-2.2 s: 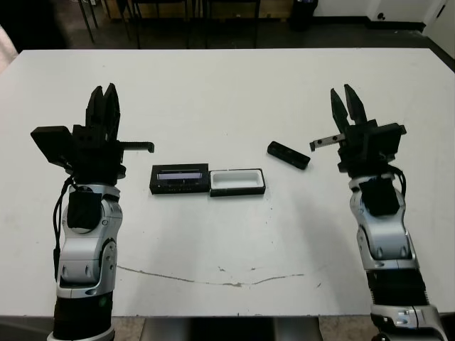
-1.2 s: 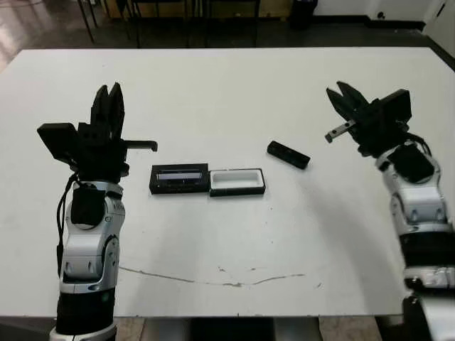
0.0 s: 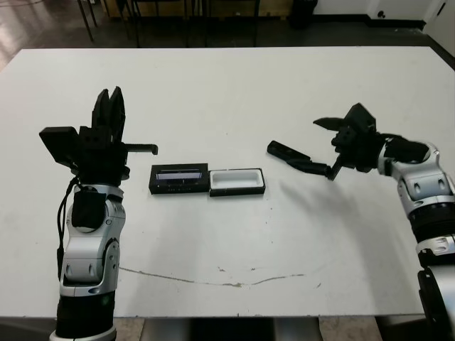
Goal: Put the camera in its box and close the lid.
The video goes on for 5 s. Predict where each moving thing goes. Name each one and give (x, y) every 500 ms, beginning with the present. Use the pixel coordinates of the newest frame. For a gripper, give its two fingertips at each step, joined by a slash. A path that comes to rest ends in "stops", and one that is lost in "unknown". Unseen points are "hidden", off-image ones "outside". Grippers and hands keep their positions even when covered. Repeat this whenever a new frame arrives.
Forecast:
black bar-shaped camera: (289, 155) (289, 155) (288, 155) (287, 157) (275, 160) (258, 164) (240, 168) (242, 167) (245, 172) (245, 177) (240, 178)
right gripper: (286, 161)/(313, 122) (281, 168)/(304, 132) (283, 167)/(295, 146) (284, 166)/(292, 151) (275, 169)/(281, 152) (260, 173)/(263, 154) (245, 177)/(245, 156) (246, 176)/(246, 155) (249, 181)/(249, 161) (249, 185)/(248, 166) (244, 187)/(243, 168)

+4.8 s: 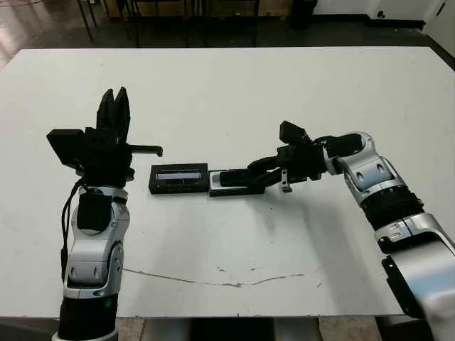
left gripper: (111, 89)/(123, 87) (113, 93)/(125, 91) (112, 92)/(124, 90) (112, 92)/(124, 90) (110, 93)/(122, 91) (109, 93)/(121, 91) (110, 95)/(122, 92) (110, 94)/(121, 92) (109, 89)/(122, 90) (135, 95)/(150, 115) (157, 115)/(172, 157)
right gripper: (247, 187)/(247, 168) (240, 188)/(238, 168) (239, 187)/(237, 169) (244, 176)/(248, 130) (256, 144)/(284, 107) (253, 151)/(264, 136) (252, 168)/(257, 159) (265, 161)/(270, 153) (303, 108)/(314, 104) (306, 111)/(316, 109) (305, 117)/(315, 114)

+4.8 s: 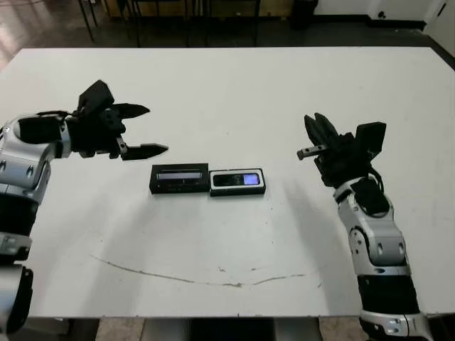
black box lid: (179, 178) (179, 178) (179, 178) (179, 178) (179, 177) (177, 179) (170, 129) (201, 148) (211, 161) (214, 168) (220, 172)
left gripper: (150, 110)/(168, 148) (168, 123)/(178, 171) (181, 142)/(183, 194) (177, 156)/(180, 205) (171, 163)/(179, 192) (165, 168)/(173, 195) (153, 126)/(177, 148) (184, 140)/(202, 169) (195, 153)/(210, 183) (199, 160)/(213, 189) (205, 164)/(218, 194)
right gripper: (306, 115)/(316, 113) (304, 119)/(314, 117) (301, 121)/(311, 119) (299, 122)/(309, 119) (299, 125)/(309, 121) stops

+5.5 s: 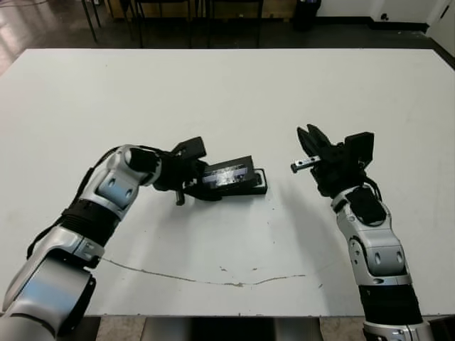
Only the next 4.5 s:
black box lid: (227, 176) (234, 179) (241, 181) (242, 183) (237, 183) stops
left gripper: (211, 168)/(223, 198) (218, 169)/(229, 199) (225, 170)/(235, 199) (232, 166)/(241, 205) (223, 160)/(230, 216) (153, 159)/(175, 206) (163, 110)/(198, 129) (187, 121)/(217, 132) (210, 150)/(230, 158) (229, 173)/(240, 178)

